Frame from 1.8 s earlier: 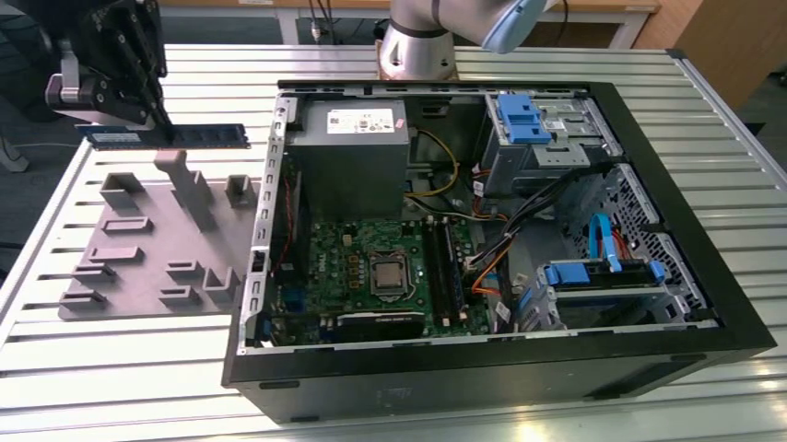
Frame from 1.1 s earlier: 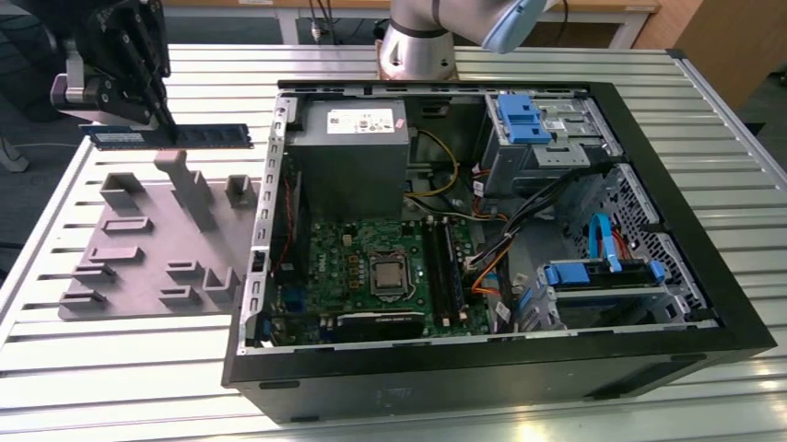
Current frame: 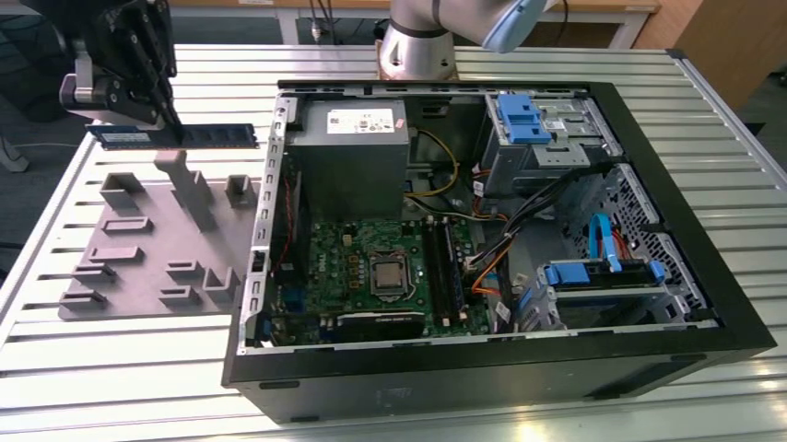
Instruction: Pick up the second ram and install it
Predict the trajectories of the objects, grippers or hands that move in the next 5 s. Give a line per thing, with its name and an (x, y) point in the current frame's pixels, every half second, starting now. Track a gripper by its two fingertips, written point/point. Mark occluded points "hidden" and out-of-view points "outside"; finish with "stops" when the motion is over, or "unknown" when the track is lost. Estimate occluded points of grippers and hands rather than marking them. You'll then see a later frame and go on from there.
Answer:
blue RAM stick: (172, 136) (176, 136) (180, 136) (183, 136) (187, 136) (190, 136) (194, 136) (198, 136) (201, 136) stops
gripper: (177, 149)/(176, 152) (181, 149)/(180, 152) (184, 149)/(183, 152) (187, 149)/(186, 152) (190, 149)/(189, 152) (194, 149)/(193, 152) (198, 149)/(197, 152) (201, 149)/(200, 152) (204, 149)/(203, 152) stops

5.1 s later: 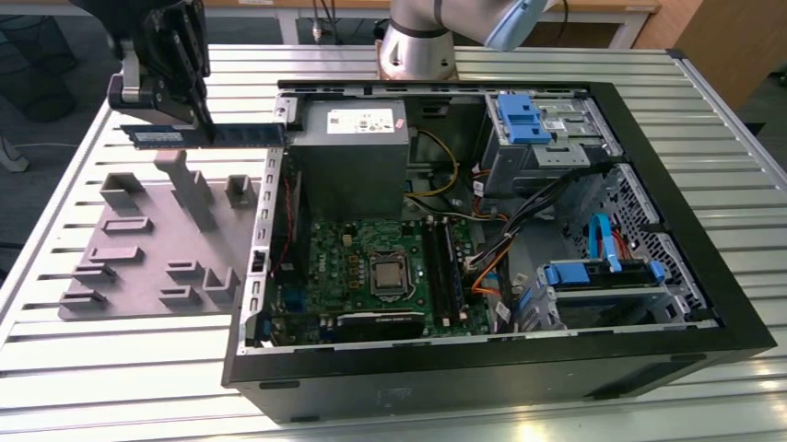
blue RAM stick: (205, 136) (210, 136) (213, 136) (216, 136) (220, 135) (221, 135) (222, 135) stops
gripper: (208, 148)/(207, 152) (213, 148)/(212, 152) (216, 148)/(215, 152) (219, 148)/(218, 152) (221, 148)/(221, 152) (223, 148)/(222, 152) stops

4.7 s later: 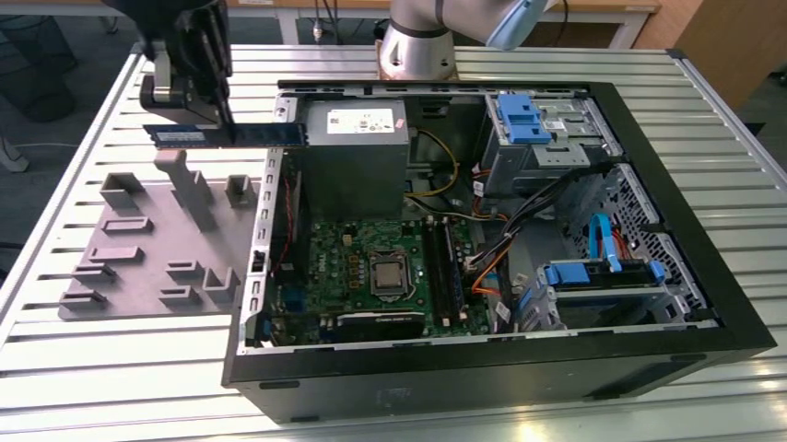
blue RAM stick: (226, 135) (228, 135) (230, 135) (231, 135) (233, 135) (236, 135) (239, 135) (241, 135) (244, 135) (249, 135) (254, 135)
gripper: (228, 148)/(227, 152) (230, 148)/(229, 152) (232, 148)/(231, 152) (233, 148)/(232, 152) (234, 148)/(233, 152) (237, 148)/(236, 152) (240, 148)/(239, 152) stops

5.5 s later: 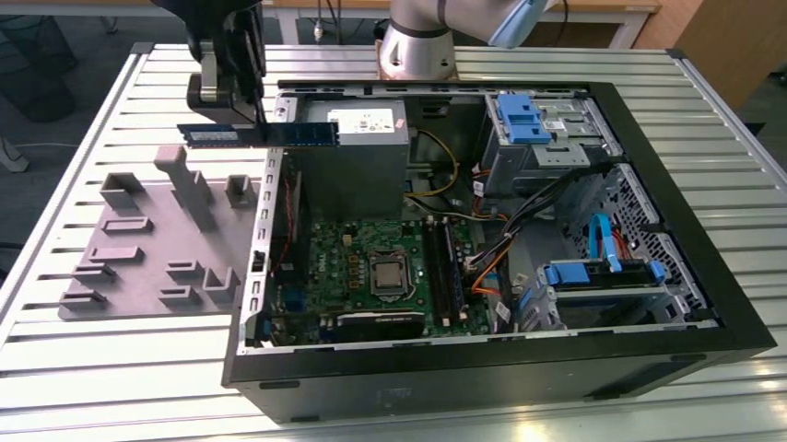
blue RAM stick: (258, 135) (260, 135) (264, 135) (267, 135) (271, 135) (275, 135) (279, 135) (282, 135) (286, 135) (289, 135) (293, 135)
gripper: (259, 148)/(258, 151) (260, 148)/(259, 151) (263, 148)/(263, 151) (268, 148)/(267, 151) (271, 148)/(271, 151) (276, 148)/(275, 151) (279, 148)/(279, 151) (282, 148)/(282, 151) (285, 148)/(284, 151) stops

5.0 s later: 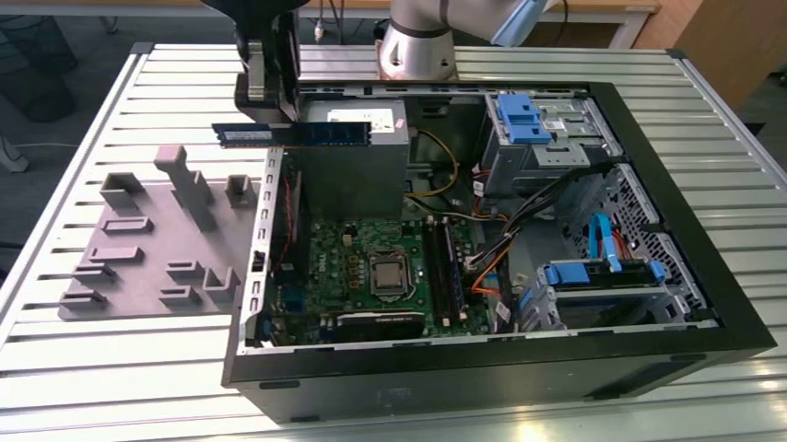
blue RAM stick: (293, 135) (298, 135) (302, 135) (306, 135) (311, 135) (315, 134) (320, 134) (323, 134) (325, 134) stops
gripper: (291, 148)/(290, 151) (295, 148)/(295, 151) (299, 148)/(299, 151) (304, 148)/(304, 151) (310, 148)/(309, 151) (313, 147)/(313, 151) (317, 147)/(317, 151) (320, 147)/(320, 151) stops

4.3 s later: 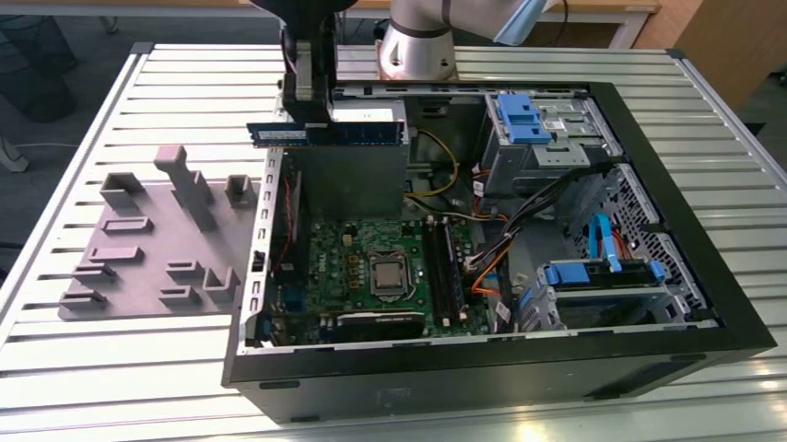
blue RAM stick: (326, 134) (329, 134) (332, 134) (334, 134) (338, 134) (340, 134) (342, 134) (344, 134) (346, 134) (350, 134) (353, 134)
gripper: (322, 147)/(322, 151) (322, 147)/(322, 151) (326, 147)/(326, 151) (331, 147)/(331, 151) (335, 147)/(335, 151) (337, 147)/(337, 151) (338, 147)/(338, 151) (340, 147)/(340, 151) (343, 147)/(343, 151) (346, 147)/(346, 151) (350, 148)/(350, 151)

